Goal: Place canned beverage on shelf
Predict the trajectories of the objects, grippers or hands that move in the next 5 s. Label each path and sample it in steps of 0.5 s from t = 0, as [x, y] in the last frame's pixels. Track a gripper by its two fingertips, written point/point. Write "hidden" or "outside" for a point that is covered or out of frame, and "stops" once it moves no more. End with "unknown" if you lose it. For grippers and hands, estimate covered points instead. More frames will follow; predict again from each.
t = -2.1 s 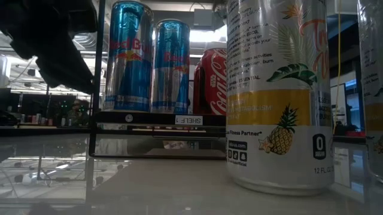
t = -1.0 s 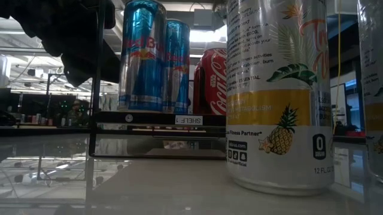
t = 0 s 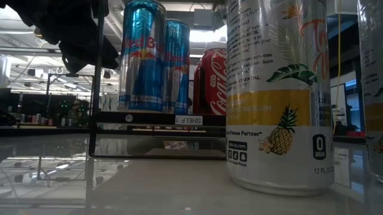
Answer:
white Celsius can: [375, 81] [375, 81] [375, 81] [375, 81] [375, 81] [375, 81] hidden hidden hidden hidden [222, 31]
left gripper: [116, 67]/[119, 56] [116, 67]/[118, 56] [111, 65]/[113, 52] stops

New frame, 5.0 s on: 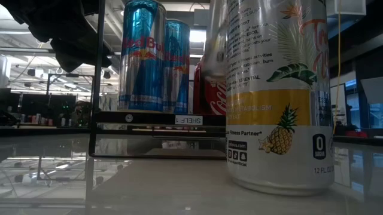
white Celsius can: [222, 31] [219, 46] [215, 55] [211, 57] [210, 58] stops
right gripper: [227, 7]/[233, 13] [219, 26]/[227, 32] [213, 36]/[223, 42] [210, 35]/[221, 41] [209, 36]/[220, 42] [209, 34]/[220, 41] [206, 26]/[221, 37] outside outside outside outside

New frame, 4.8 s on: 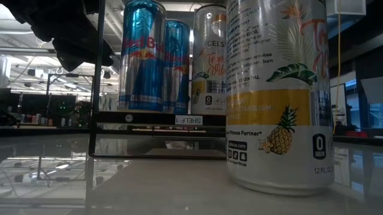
white Celsius can: [279, 87] [279, 87] [279, 87] [278, 87] [278, 87] [279, 87] [293, 76] [317, 57] [362, 21] [355, 15] [297, 29]

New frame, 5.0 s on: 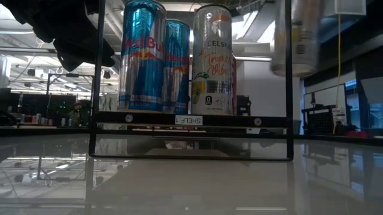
white Celsius can: [297, 29] [275, 40] [253, 51] [247, 54] [251, 56] stops
left gripper: [113, 66]/[114, 53] [113, 66]/[114, 53] [113, 66]/[114, 53] [113, 66]/[114, 53] [113, 66]/[114, 53] [113, 66]/[114, 53] [113, 66]/[114, 53] [111, 56]/[112, 45] [107, 31]/[108, 25] [104, 7]/[103, 4] [101, 17]/[101, 11]
right gripper: outside outside [267, 10]/[254, 18] [262, 10]/[250, 19] [260, 12]/[250, 20] [259, 11]/[250, 20] outside outside outside outside outside

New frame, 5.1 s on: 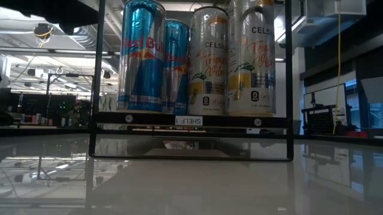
left gripper: [100, 21]/[101, 13] [96, 32]/[95, 24] [99, 45]/[98, 37] [99, 51]/[99, 42] stops
right gripper: outside [318, 9]/[320, 12] [317, 22]/[318, 25] [309, 37]/[310, 40] [298, 52]/[299, 56] [296, 61]/[297, 64] [297, 64]/[298, 67] [299, 63]/[300, 66] [301, 61]/[302, 64] [302, 56]/[303, 59] [300, 57]/[301, 60]

